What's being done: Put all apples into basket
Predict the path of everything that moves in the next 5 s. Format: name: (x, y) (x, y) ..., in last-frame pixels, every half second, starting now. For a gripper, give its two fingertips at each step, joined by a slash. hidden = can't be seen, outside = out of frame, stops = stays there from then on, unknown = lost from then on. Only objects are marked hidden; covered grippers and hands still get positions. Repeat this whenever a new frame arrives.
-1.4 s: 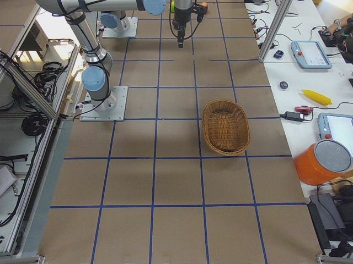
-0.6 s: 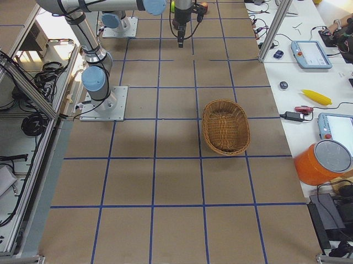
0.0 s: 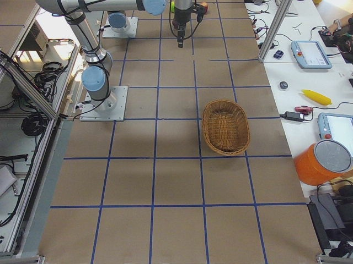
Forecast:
dark purple-red apple: (177, 23) (177, 23) (177, 23) (178, 22) (181, 28) (187, 39) (192, 48) (195, 55) stops
robot's left gripper: (183, 2)/(181, 8) (182, 14)/(179, 20) (181, 20)/(177, 26) (180, 21)/(177, 27) (184, 20)/(182, 25) (189, 30)/(190, 35) (192, 48)/(194, 54) (194, 49)/(196, 56) (196, 33)/(198, 39) (195, 8)/(196, 14) outside
robot's right gripper: (183, 37)/(181, 47) (183, 37)/(181, 47) (183, 37)/(181, 47) (183, 37)/(181, 47) (183, 37)/(181, 48) (183, 38)/(181, 49) (186, 43)/(183, 54) (191, 48)/(189, 58) (196, 52)/(195, 62) (199, 48)/(199, 59) (195, 47)/(196, 58)

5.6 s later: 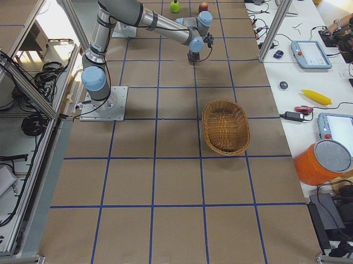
dark purple-red apple: (194, 56) (194, 56) (202, 65) (214, 80) (227, 95) (228, 118) (227, 130) (226, 141) stops
green apple: (175, 7) (174, 7) (176, 10) (179, 14) (182, 18) (185, 32) (188, 44) (190, 55) stops
robot's left gripper: outside/(176, 3) (177, 4)/(173, 8) (177, 6)/(173, 10) (179, 5)/(178, 10) (183, 16)/(184, 21) (185, 35)/(188, 41) (188, 50)/(192, 55) (190, 48)/(195, 53) (195, 27)/(198, 33) (196, 5)/(197, 12) outside/(198, 3)
robot's right gripper: (192, 49)/(193, 60) (193, 53)/(194, 63) (201, 52)/(201, 61) (220, 58)/(220, 67) (228, 93)/(230, 103) (229, 128)/(231, 139) (225, 137)/(227, 148) (226, 129)/(230, 143) (225, 91)/(230, 103) (211, 53)/(214, 65) (197, 42)/(197, 51)

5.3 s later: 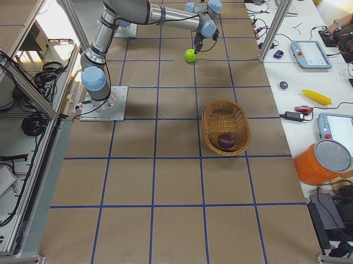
green apple: (190, 55) (190, 55) (190, 55) (204, 57) (216, 76) (226, 109) (225, 125) stops
red-yellow apple: hidden hidden (203, 8) (200, 8) (197, 17) (194, 34) (190, 53) (192, 56) stops
robot's left gripper: outside/(202, 5) (204, 2)/(204, 8) (203, 6)/(203, 12) (201, 5)/(201, 10) (197, 11)/(198, 16) (192, 31)/(196, 36) (189, 50)/(192, 56) (192, 48)/(195, 55) (191, 29)/(193, 36) (182, 3)/(182, 10) outside
robot's right gripper: (195, 44)/(195, 53) (192, 48)/(192, 57) (193, 52)/(192, 60) (203, 48)/(202, 56) (223, 74)/(224, 84) (229, 107)/(231, 118) (227, 120)/(228, 131) (223, 120)/(225, 132) (221, 95)/(224, 109) (211, 55)/(212, 66) (199, 41)/(197, 50)

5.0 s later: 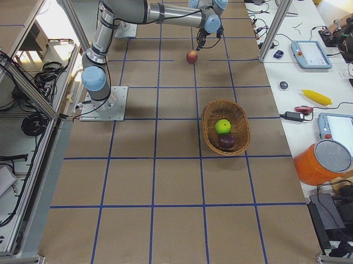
red-yellow apple: (192, 57) (192, 56) (192, 56) (193, 56) (203, 59) (213, 64) (218, 85) (219, 105) (218, 110) (218, 111) (217, 113)
robot's right gripper: (198, 41)/(197, 50) (195, 44)/(193, 53) (194, 52)/(193, 60) (195, 51)/(193, 60) (201, 51)/(200, 58) (216, 60)/(215, 68) (224, 88)/(225, 97) (223, 104)/(225, 113) (221, 105)/(222, 116) (218, 97)/(220, 110) (204, 66)/(205, 77)

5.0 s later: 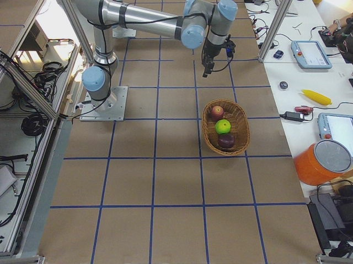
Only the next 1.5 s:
robot's right gripper: (203, 64)/(203, 76) (187, 45)/(187, 55) (182, 40)/(182, 50) (182, 38)/(181, 48)

